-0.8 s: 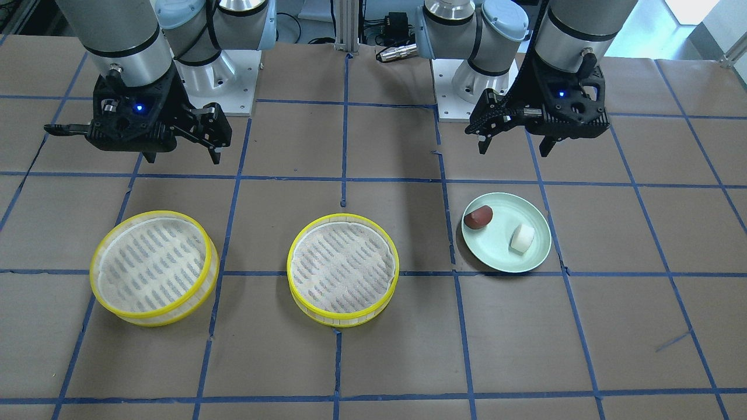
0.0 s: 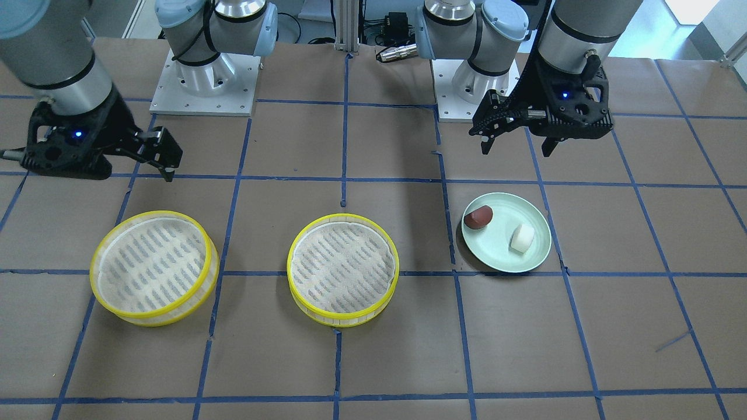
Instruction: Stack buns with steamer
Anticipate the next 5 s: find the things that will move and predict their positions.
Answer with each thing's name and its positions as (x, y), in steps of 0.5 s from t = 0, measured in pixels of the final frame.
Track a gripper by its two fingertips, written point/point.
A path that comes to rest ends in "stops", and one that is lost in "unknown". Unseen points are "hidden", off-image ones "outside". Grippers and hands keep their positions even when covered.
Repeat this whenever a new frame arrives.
yellow-rimmed steamer tray: (154, 268) (154, 268) (154, 268) (152, 272) (147, 278) (149, 267) (152, 254) (154, 242) (210, 252) (269, 259) (318, 260)
white bun: (522, 238) (522, 238) (522, 238) hidden hidden hidden hidden hidden hidden (371, 273) (371, 273)
robot's left gripper: (539, 155)/(485, 152) (557, 185)/(507, 179) (544, 209)/(505, 204) (538, 232)/(502, 229) (537, 241)/(506, 238) (524, 241)/(521, 241) (469, 241)/(465, 241) (376, 246)/(368, 246) (388, 245)/(346, 248) (454, 259)/(409, 256) (498, 235)/(459, 230)
robot's right gripper: (167, 180)/(110, 176) (121, 252)/(69, 252) (111, 275)/(69, 276) (104, 276)/(90, 277) (95, 276)/(90, 276) (75, 254)/(70, 254) (87, 239)/(82, 240) (94, 239)/(89, 240) (139, 247)/(134, 248) (216, 254)/(211, 254) (269, 252)/(264, 252)

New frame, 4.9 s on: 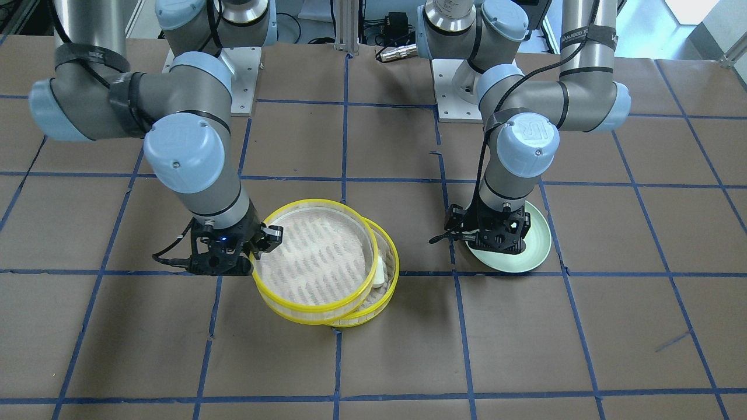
yellow-rimmed steamer tray: (315, 260) (327, 258) (339, 256) (348, 254) stops
brown bun: hidden hidden hidden hidden (476, 236) (435, 245) (373, 259) (337, 267) (326, 268) (319, 268) (319, 268)
robot's left gripper: (496, 242)/(456, 237) (496, 227)/(461, 223) (483, 225)/(471, 224) (486, 233)/(481, 233) (478, 238)/(472, 238) (454, 241)/(450, 241) (393, 241)/(388, 241) (379, 249)/(344, 246) (442, 246)/(390, 234) (539, 194)/(485, 185) (556, 154)/(501, 147)
robot's right gripper: (257, 253)/(253, 253) (282, 251)/(277, 251) (288, 253)/(283, 253) (292, 252)/(288, 252) (299, 250)/(280, 251) (278, 242)/(228, 242) (181, 192)/(126, 185) (175, 168)/(119, 161) stops

